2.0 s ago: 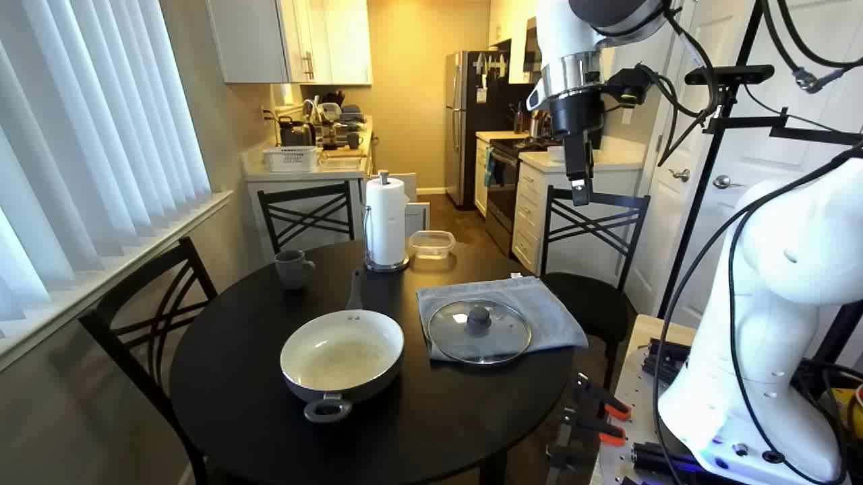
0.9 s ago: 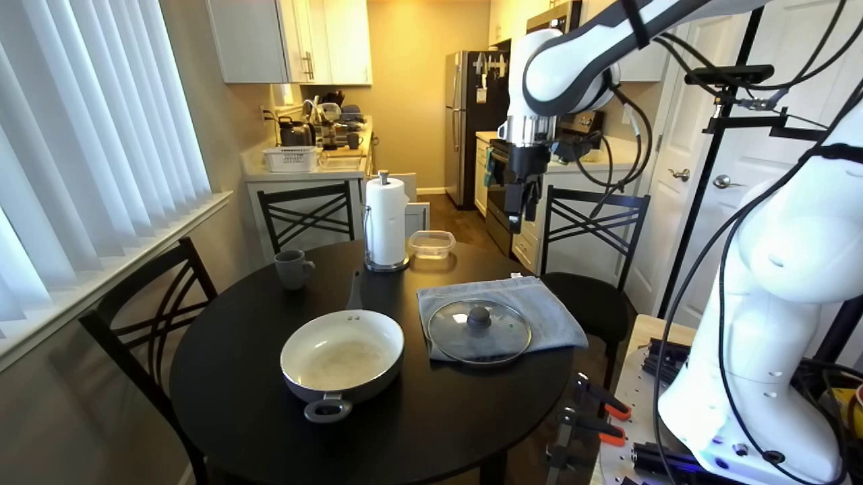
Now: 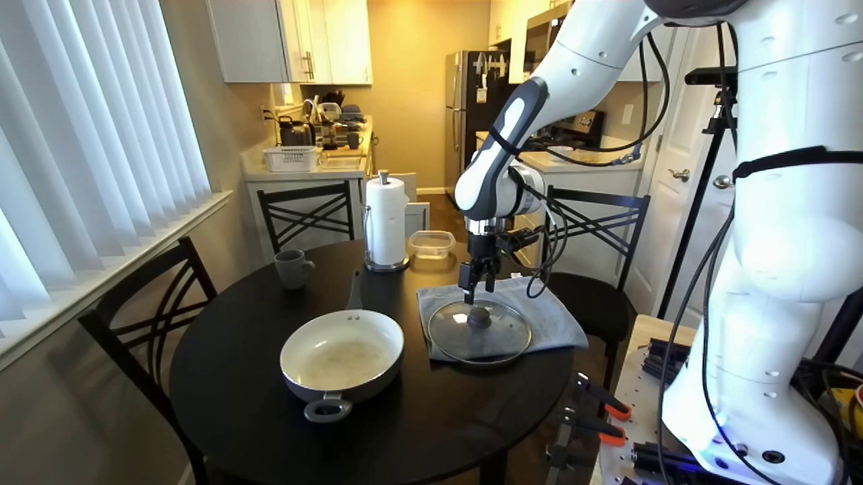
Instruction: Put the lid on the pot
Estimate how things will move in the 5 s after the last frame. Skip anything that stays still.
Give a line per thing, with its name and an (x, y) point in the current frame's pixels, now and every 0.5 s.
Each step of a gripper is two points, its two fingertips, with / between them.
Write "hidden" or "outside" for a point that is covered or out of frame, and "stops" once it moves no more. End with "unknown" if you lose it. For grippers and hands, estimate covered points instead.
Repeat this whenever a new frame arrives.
gripper: (489, 292)/(470, 303) (490, 292)/(471, 303) (500, 301)/(480, 314) (496, 309)/(476, 324) (491, 313)/(471, 328) (489, 314)/(469, 329) (488, 315)/(468, 330) (487, 314)/(466, 329) (493, 309)/(470, 321) stops

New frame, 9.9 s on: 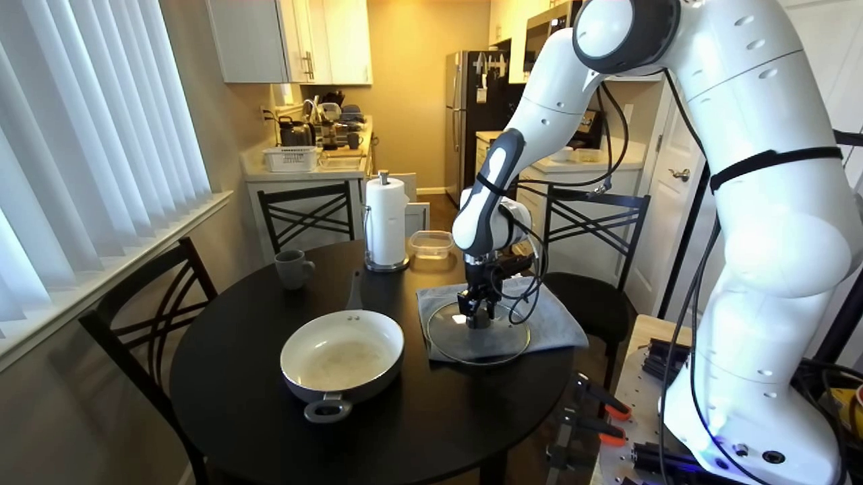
gripper: (490, 319)/(473, 328) (488, 318)/(474, 326) (488, 318)/(474, 326) (487, 311)/(472, 319) (491, 294)/(472, 303) (492, 291)/(470, 302) (491, 308)/(469, 320) (491, 322)/(469, 335) (490, 323)/(469, 336) (490, 322)/(468, 335) (484, 316)/(463, 329)

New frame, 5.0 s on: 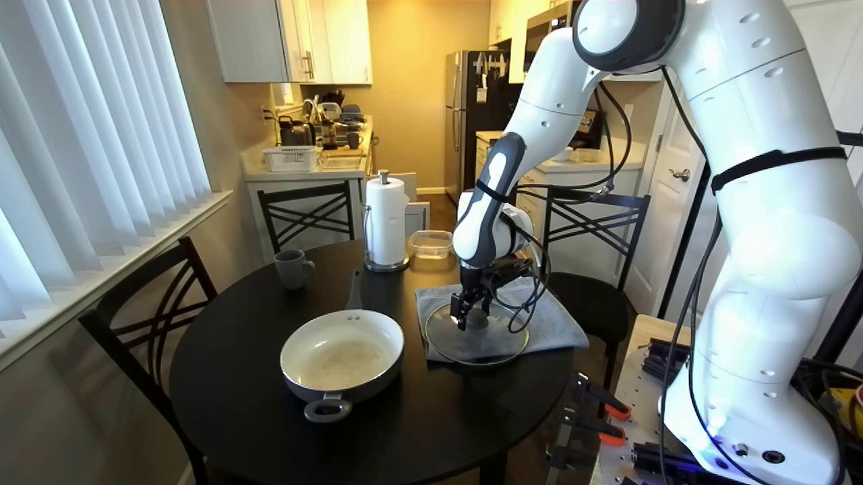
glass lid with grey knob: (477, 331) (477, 331) (477, 331) (477, 331) (477, 330) (479, 317) (473, 302) (453, 303) (426, 314) (401, 325) (383, 331)
gripper: (484, 316)/(463, 329) (484, 313)/(462, 325) (483, 315)/(466, 325) (481, 315)/(467, 323) (481, 315)/(468, 323) (484, 301)/(470, 309) (481, 285)/(469, 293) (449, 274)/(438, 284) (422, 291)/(412, 304) (400, 302)/(392, 316) (382, 308)/(375, 323)

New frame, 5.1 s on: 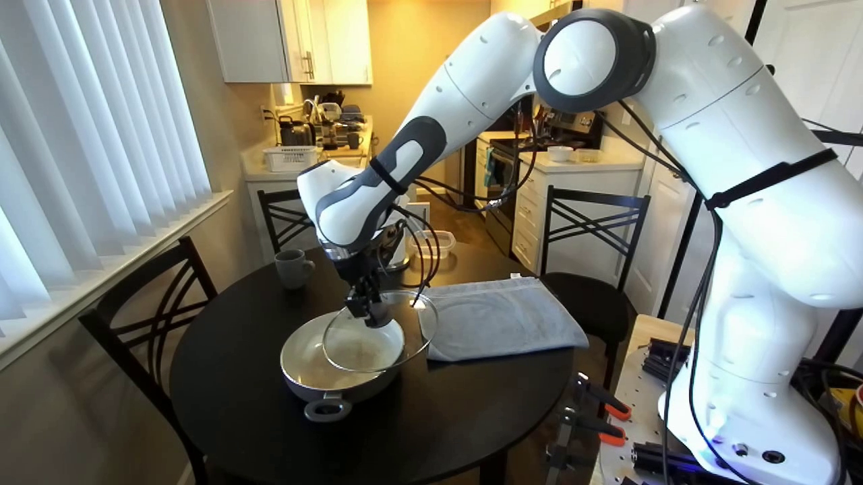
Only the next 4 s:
glass lid with grey knob: (380, 331) (360, 336) (353, 337) (347, 337) (342, 338) (344, 344) stops
gripper: (380, 308)/(373, 324) (361, 312)/(354, 327) (348, 322)/(343, 338) (337, 313)/(331, 328) (343, 312)/(338, 326) (344, 320)/(339, 334) (343, 324)/(338, 338) (341, 316)/(333, 337) (338, 309)/(330, 332)

